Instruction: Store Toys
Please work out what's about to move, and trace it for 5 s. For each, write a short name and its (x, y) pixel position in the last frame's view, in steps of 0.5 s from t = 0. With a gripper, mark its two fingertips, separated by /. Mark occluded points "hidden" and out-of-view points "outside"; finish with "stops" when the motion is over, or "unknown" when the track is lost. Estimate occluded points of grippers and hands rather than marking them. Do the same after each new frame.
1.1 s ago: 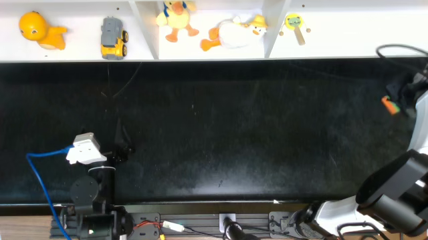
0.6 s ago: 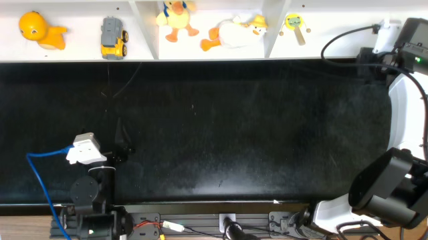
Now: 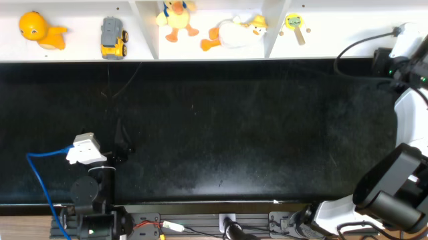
robot's right gripper: (375, 54)/(390, 54) (380, 33)/(396, 32) (378, 27)/(395, 24) (366, 30)/(382, 28) (369, 28)/(384, 26) (370, 29)/(384, 27) (366, 28)/(388, 27) (363, 30)/(394, 32) (379, 36)/(416, 45) (328, 37)/(367, 34) (285, 42)/(323, 31)

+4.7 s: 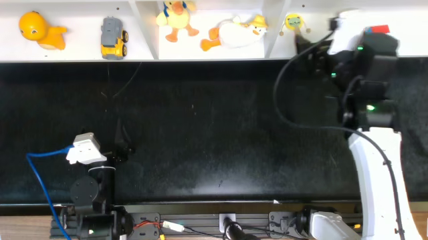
robot's right gripper: (296, 40)/(334, 31) (285, 46)/(322, 35) (283, 63)/(319, 54) (291, 96)/(329, 90) (296, 121)/(329, 122) (290, 120)/(322, 120) (286, 121)/(318, 119) stops

